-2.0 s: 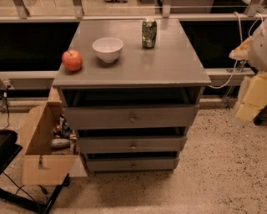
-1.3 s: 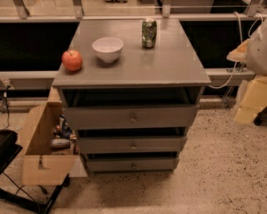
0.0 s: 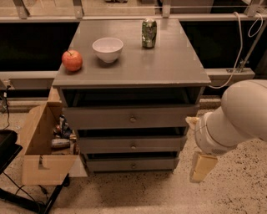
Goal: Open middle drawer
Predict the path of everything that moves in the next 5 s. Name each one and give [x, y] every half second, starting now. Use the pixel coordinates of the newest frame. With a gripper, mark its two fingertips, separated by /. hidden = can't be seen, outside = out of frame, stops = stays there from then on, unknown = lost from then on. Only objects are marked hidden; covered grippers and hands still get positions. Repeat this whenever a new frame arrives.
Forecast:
robot gripper: [186, 119]/[194, 181] [173, 126]/[183, 184] [152, 140]/[166, 189] [147, 142]/[159, 186] [148, 139]/[156, 178] [152, 137]/[157, 174] [152, 136]/[157, 171] [152, 136]/[155, 167] [153, 136]/[155, 164] [154, 137]/[155, 159] [155, 140]/[156, 149]

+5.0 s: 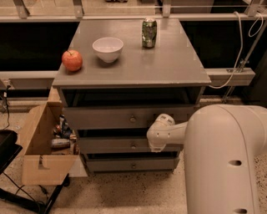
gray wooden drawer: [132, 143] [132, 143] [132, 143] [132, 144] [132, 144] [132, 144] [132, 143] [132, 143] [132, 143] [132, 148] [132, 149]
robot gripper: [155, 140]/[156, 149] [156, 141]/[156, 148] [156, 142]/[156, 148] [156, 142]/[156, 149] [156, 142]/[156, 150] [156, 140]/[156, 155] [155, 136]/[156, 167] [154, 136]/[156, 165] [153, 137]/[154, 158] [153, 145]/[154, 159] [153, 146]/[154, 157]

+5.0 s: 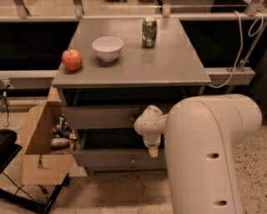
gray wooden drawer: [132, 149] [132, 149] [132, 149] [132, 148] [132, 148] [132, 148] [132, 153] [132, 155] stops
robot gripper: [153, 146]/[154, 157] [153, 147]/[154, 157] [153, 147]/[154, 157] [153, 141]/[155, 165] [153, 139]/[156, 169] [155, 144]/[156, 169] [157, 160]/[156, 169] [157, 164]/[156, 172] [156, 168]/[155, 176] [157, 164]/[154, 182] [157, 160]/[152, 188]

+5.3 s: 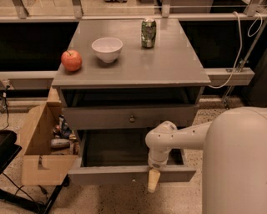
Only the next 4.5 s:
robot gripper: [158, 157]/[151, 191] [158, 167]/[153, 191] [157, 176]/[154, 191] [157, 183]/[156, 191] [157, 183]/[156, 191] [157, 183]/[156, 191] [157, 183]/[156, 192] [157, 182]/[155, 194] [158, 178]/[152, 202] [158, 175]/[150, 210]

